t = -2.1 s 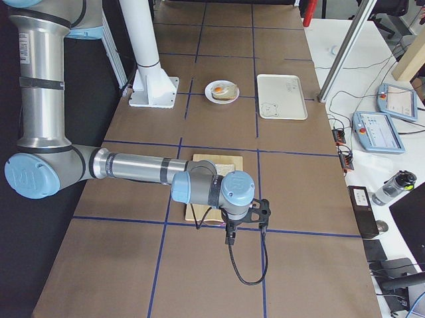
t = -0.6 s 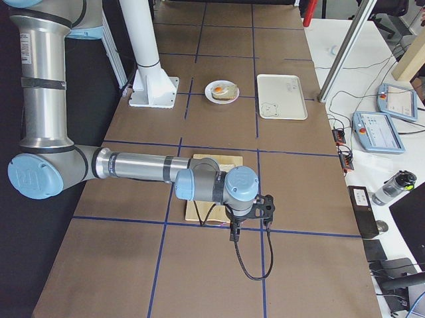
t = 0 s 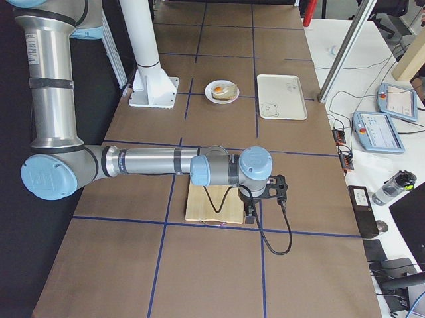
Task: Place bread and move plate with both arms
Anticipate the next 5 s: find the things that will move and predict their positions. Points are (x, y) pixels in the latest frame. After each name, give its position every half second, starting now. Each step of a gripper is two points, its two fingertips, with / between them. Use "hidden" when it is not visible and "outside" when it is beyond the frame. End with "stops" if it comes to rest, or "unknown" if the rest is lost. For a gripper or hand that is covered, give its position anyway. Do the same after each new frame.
robot's right gripper: (248, 194)/(248, 218) (246, 173)/(245, 194) (234, 165)/(232, 183) (228, 169)/(225, 186) (226, 174)/(223, 189) (225, 177)/(222, 189) (223, 180)/(221, 188) (222, 180)/(221, 188) (222, 181)/(220, 188) (221, 184)/(221, 185) (223, 180)/(223, 181)

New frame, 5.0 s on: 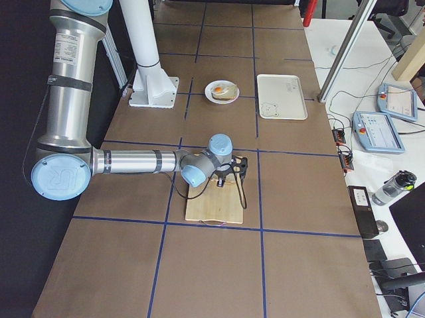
plain bread slice: (224, 172) (232, 154) (233, 128) (232, 100) (230, 90) (228, 89) (226, 88) (226, 89) stops
robot's left gripper: outside/(237, 1) outside/(237, 1) outside/(238, 2) outside/(237, 2) outside/(238, 2) outside/(238, 2) outside/(238, 2) outside/(238, 2) outside/(240, 1) (247, 3)/(246, 7) (251, 15)/(252, 17)
robot's right gripper: (224, 180)/(223, 181) (233, 162)/(233, 162) (248, 123)/(248, 124) (239, 89)/(239, 89) (223, 84)/(223, 85) (221, 89)/(221, 90) (221, 95)/(221, 96) (221, 92)/(220, 96) (228, 82)/(226, 97) (243, 87)/(240, 101) (252, 106)/(254, 118)

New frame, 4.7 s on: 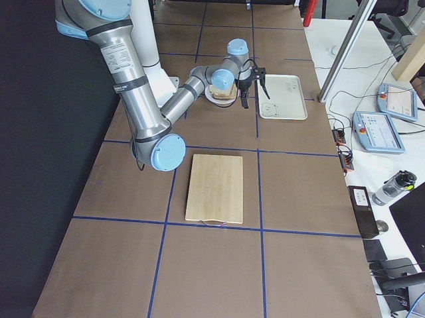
robot's left gripper: (249, 8)/(249, 11) (251, 22)/(252, 22) (243, 41)/(246, 38) (230, 62)/(234, 57) (225, 72)/(228, 69) (224, 78)/(226, 77) (221, 81)/(223, 80) (220, 84)/(222, 82) stops
robot's right gripper: (247, 95)/(247, 108) (256, 116)/(260, 129) (258, 131)/(265, 145) (251, 141)/(258, 158) (250, 143)/(256, 160) stops

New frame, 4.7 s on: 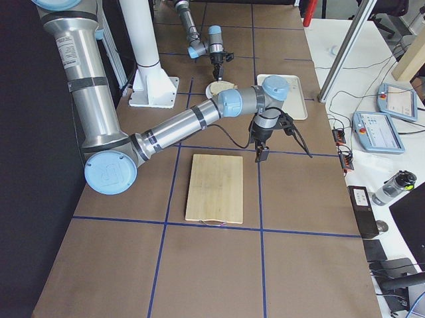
plain bread slice: (222, 89) (234, 85) (246, 81) (260, 79) (282, 84) (284, 87) stops
white round plate: (222, 92) (234, 88) (245, 84) (259, 82) (281, 87) (283, 90) stops
bread slice with fried egg: (224, 91) (235, 88) (247, 85) (261, 83) (283, 88) (285, 91) stops
robot's left gripper: (220, 85)/(220, 85) (219, 81)/(220, 81) (230, 75)/(230, 75) (251, 75)/(251, 74) (270, 80)/(271, 80) (273, 85)/(274, 85) (269, 82)/(275, 79) (267, 58)/(276, 54) (270, 25)/(277, 24) (265, 7)/(268, 10) outside/(255, 1)
robot's right gripper: (251, 144)/(257, 161) (251, 145)/(257, 162) (247, 154)/(253, 173) (241, 162)/(246, 182) (240, 161)/(245, 182) (238, 165)/(243, 186) (239, 166)/(244, 187) (239, 173)/(242, 195) (235, 191)/(238, 213) (232, 200)/(234, 223) (232, 201)/(233, 225)

